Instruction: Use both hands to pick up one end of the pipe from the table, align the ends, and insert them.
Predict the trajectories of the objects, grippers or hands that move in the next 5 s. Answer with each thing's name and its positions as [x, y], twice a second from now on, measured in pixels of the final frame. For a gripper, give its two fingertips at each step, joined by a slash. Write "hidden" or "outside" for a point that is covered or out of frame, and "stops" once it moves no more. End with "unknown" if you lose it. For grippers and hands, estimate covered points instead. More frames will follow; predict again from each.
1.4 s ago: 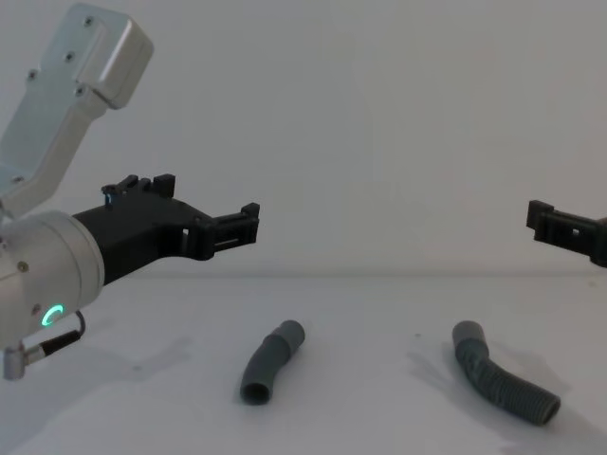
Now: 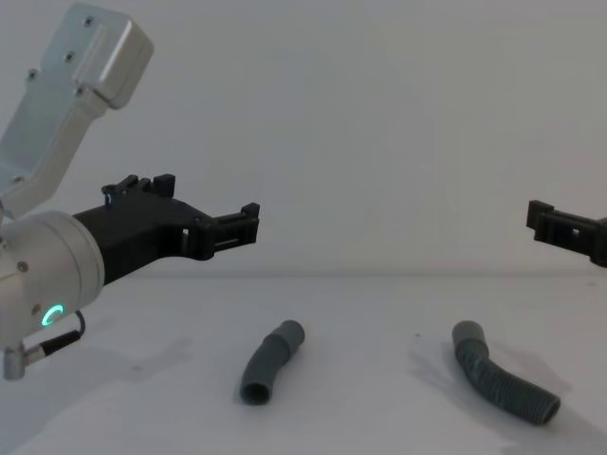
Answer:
robot's left gripper: [174, 182]/[253, 215] [174, 182]/[253, 214] [174, 182]/[253, 214] [181, 187]/[260, 218] [203, 210]/[278, 238] [233, 249]/[304, 278] [230, 277]/[299, 306] [234, 297]/[302, 327] [251, 310]/[318, 341] [247, 329]/[315, 360] [245, 336]/[313, 369]
robot's right gripper: [533, 206]/outside [533, 206]/outside [533, 206]/outside [532, 213]/outside [511, 238]/[586, 225] [488, 254]/[561, 245] [467, 267]/[538, 258] [454, 289]/[523, 277] [449, 312]/[517, 297] [445, 329]/[512, 311] [439, 348]/[504, 324]

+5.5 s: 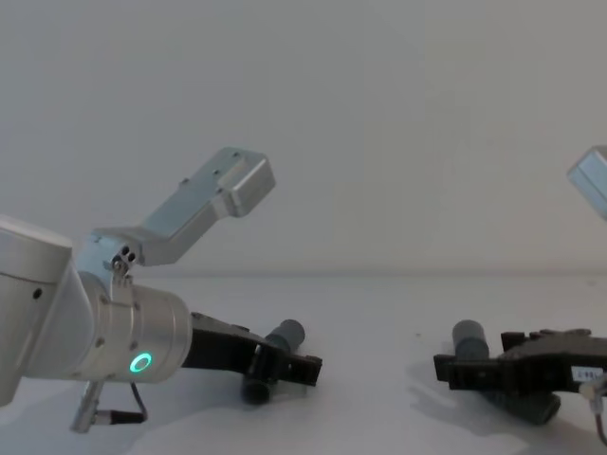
gray hose with white connector: [271, 360] [271, 360] [272, 360] [272, 360] [272, 360] [269, 360] [272, 341] [282, 294] [292, 246] [315, 202] [329, 173]
gray corrugated hose with socket: [496, 379] [496, 379] [491, 379] [487, 378] [482, 377] [480, 377] [482, 358] [490, 311] [497, 264] [525, 227] [558, 205]
robot's left gripper: [245, 337]/[313, 370] [246, 336]/[314, 369] [247, 336]/[314, 369] [248, 336]/[313, 368] [262, 342]/[299, 361] [267, 346]/[291, 357] [267, 344]/[290, 356] [272, 300]/[294, 313] [292, 235]/[311, 253] [323, 178]/[334, 204] [344, 147]/[346, 179]
robot's right gripper: [437, 361]/[501, 335] [437, 370]/[501, 343] [436, 374]/[499, 347] [448, 369]/[484, 353] [464, 364]/[475, 360] [467, 364]/[474, 360] [468, 362]/[474, 359] [474, 318]/[480, 314] [494, 255]/[500, 251] [525, 215]/[530, 208] [563, 196]/[567, 188]

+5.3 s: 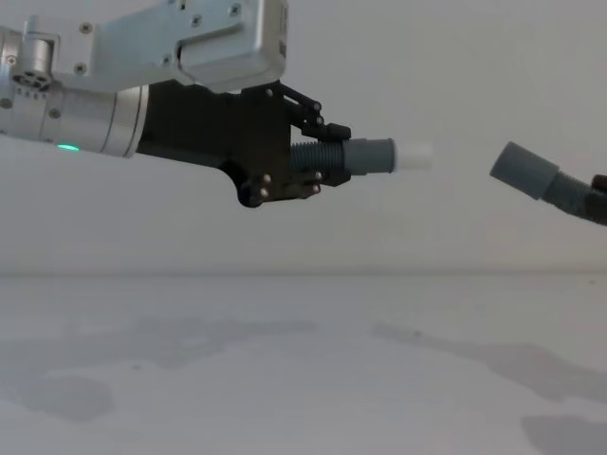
gray corrugated hose with socket: [579, 198] [568, 213] [538, 222] [531, 212] [538, 193] [543, 179] [543, 174] [537, 170] [532, 169] [526, 167] [524, 168]
robot's right gripper: [589, 195]/[592, 185] [578, 211]/[580, 201] [536, 219]/[538, 209] [529, 211]/[530, 201] [534, 194]/[535, 183] [544, 171]/[544, 161] [543, 171]/[543, 160] [535, 167]/[535, 157] [528, 162]/[528, 152] [523, 162]/[523, 151] [520, 166]/[520, 155]

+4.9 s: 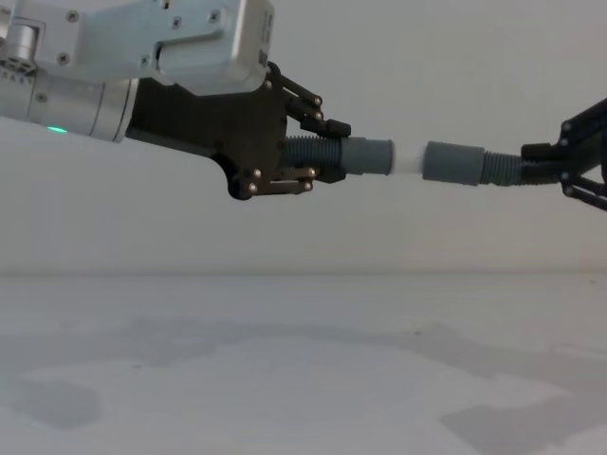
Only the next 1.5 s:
gray corrugated hose with socket: [525, 169] [523, 165] [522, 158] [519, 155]
robot's right gripper: [521, 166]/[521, 155] [518, 161]/[518, 150] [516, 154]/[516, 143] [514, 151]/[514, 140]

